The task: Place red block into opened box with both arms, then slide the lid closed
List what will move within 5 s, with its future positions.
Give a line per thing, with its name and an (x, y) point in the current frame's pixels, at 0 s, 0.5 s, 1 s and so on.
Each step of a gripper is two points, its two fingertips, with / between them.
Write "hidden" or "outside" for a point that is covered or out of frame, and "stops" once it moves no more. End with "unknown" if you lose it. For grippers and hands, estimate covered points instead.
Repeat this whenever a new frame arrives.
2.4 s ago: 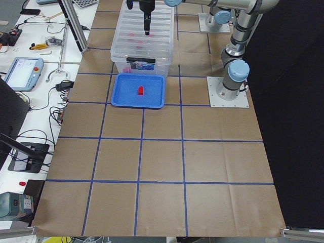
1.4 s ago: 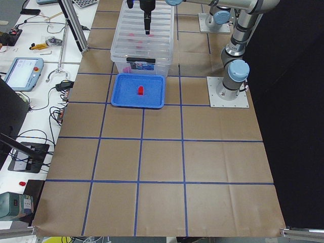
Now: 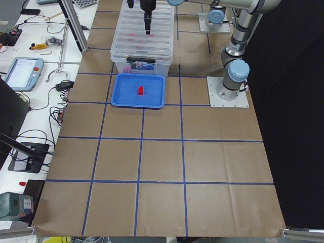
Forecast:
clear ribbed box lid: (144, 28) (144, 28) (144, 27) (145, 25) (145, 23) (146, 19) (147, 14) (147, 11) (147, 10) stops
robot's left gripper: (148, 35)/(149, 24) (148, 35)/(149, 24) (148, 34)/(149, 24) (148, 34)/(149, 23) (148, 34)/(149, 24) (149, 34)/(150, 24) (148, 40)/(152, 30) (146, 50)/(156, 40) (136, 61)/(150, 55) (130, 72)/(145, 69) (132, 78)/(146, 78)
robot's right gripper: outside (155, 3)/outside (154, 4)/outside (153, 3)/outside (153, 1)/outside outside outside outside outside outside outside

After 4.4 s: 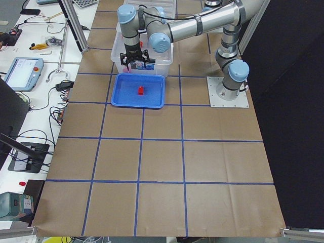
red block: (141, 91) (141, 91) (141, 91) (141, 91) (141, 91) (141, 91) (140, 88) (141, 80) (146, 62) (150, 48) (148, 49)
robot's left gripper: (130, 70)/(145, 68) (132, 77)/(146, 77) (131, 80)/(145, 82) (131, 86)/(144, 86) (135, 90)/(148, 89) (137, 92)/(149, 91) (139, 92)/(144, 92) (139, 81)/(144, 81) (146, 63)/(152, 63) (148, 49)/(153, 49) (146, 48)/(151, 47)

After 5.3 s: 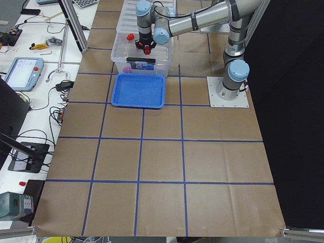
robot's left gripper: (145, 52)/(150, 51) (146, 60)/(150, 59) (145, 63)/(150, 62) (141, 62)/(151, 61) (141, 52)/(153, 50) (142, 37)/(156, 36) (142, 38)/(157, 35) (143, 37)/(153, 31) (147, 34)/(150, 25) (147, 38)/(147, 27) (147, 39)/(147, 28)

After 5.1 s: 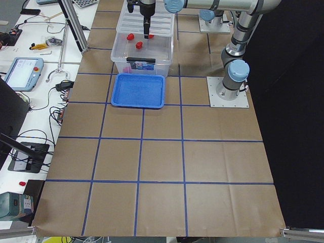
clear ribbed box lid: (147, 9) (147, 10) (147, 11) (147, 12) (146, 14) (146, 16) (146, 18) (145, 21) (145, 23) (145, 24) (145, 26)
robot's right gripper: outside outside outside outside outside outside outside outside outside outside (158, 0)/outside

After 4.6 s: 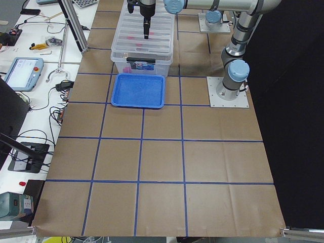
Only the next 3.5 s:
robot's right gripper: outside (158, 0)/outside outside outside outside outside stops

